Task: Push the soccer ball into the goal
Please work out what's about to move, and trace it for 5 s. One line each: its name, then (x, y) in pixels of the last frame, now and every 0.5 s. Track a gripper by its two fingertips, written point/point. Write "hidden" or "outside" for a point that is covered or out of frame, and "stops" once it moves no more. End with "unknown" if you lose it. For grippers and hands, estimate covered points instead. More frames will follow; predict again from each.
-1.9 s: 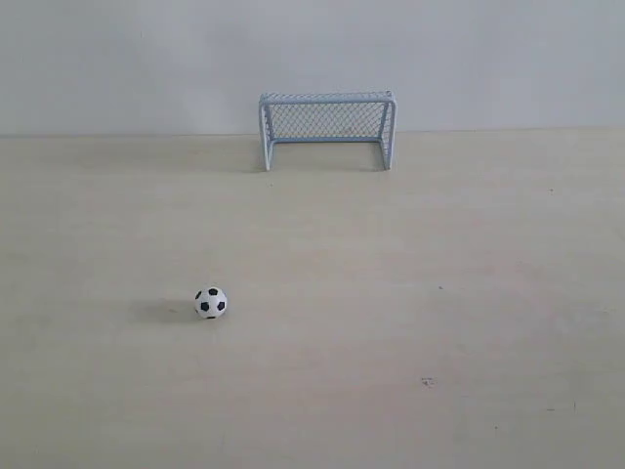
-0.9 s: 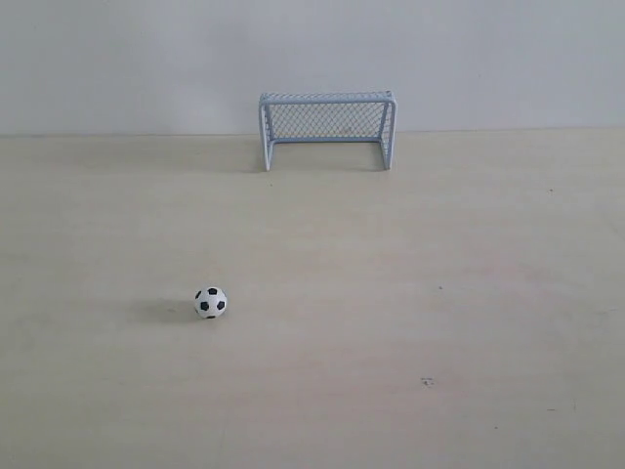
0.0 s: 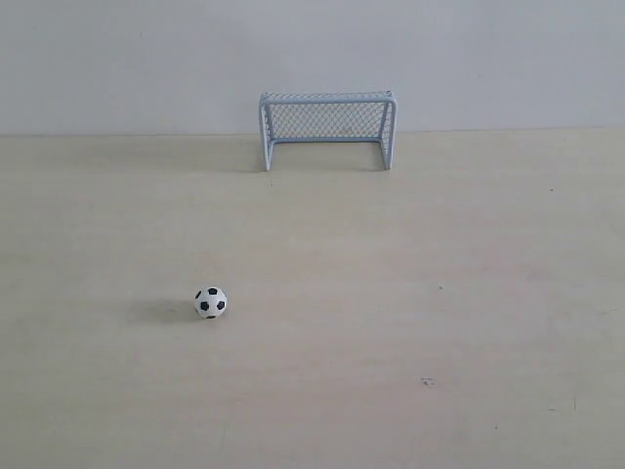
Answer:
black and white soccer ball: (210, 303) (210, 303) (210, 303) (210, 303) hidden hidden hidden hidden hidden (460, 231) hidden
black robot gripper: outside outside outside (230, 307)/(226, 300) (159, 351)/(156, 344) (134, 392)/(132, 385) (211, 272)/(209, 266) (257, 297)/(255, 290) (399, 337)/(404, 326) (499, 349)/(509, 335) (511, 337)/(521, 321)

